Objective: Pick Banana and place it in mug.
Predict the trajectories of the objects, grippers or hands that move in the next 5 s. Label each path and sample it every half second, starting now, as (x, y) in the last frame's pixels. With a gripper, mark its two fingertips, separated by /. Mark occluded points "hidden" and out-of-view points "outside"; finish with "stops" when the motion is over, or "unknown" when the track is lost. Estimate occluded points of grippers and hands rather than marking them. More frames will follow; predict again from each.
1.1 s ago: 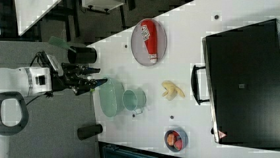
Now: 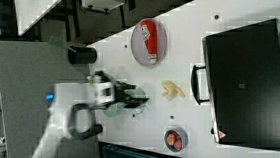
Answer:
yellow peeled toy banana: (172, 90) (172, 90) (172, 90) (170, 89) (165, 88) (138, 91) (114, 94) (112, 97) (111, 100) (131, 103) (133, 103)
black two-finger robot gripper: (148, 100)/(136, 87) (162, 98)/(150, 88) (175, 96)/(164, 90) (177, 94)/(168, 91) (171, 93)/(164, 91) (144, 97)/(138, 96) (119, 101)/(114, 100) (117, 103)/(112, 102) (115, 105)/(111, 104) (128, 111)/(118, 104) (125, 105)/(115, 96)

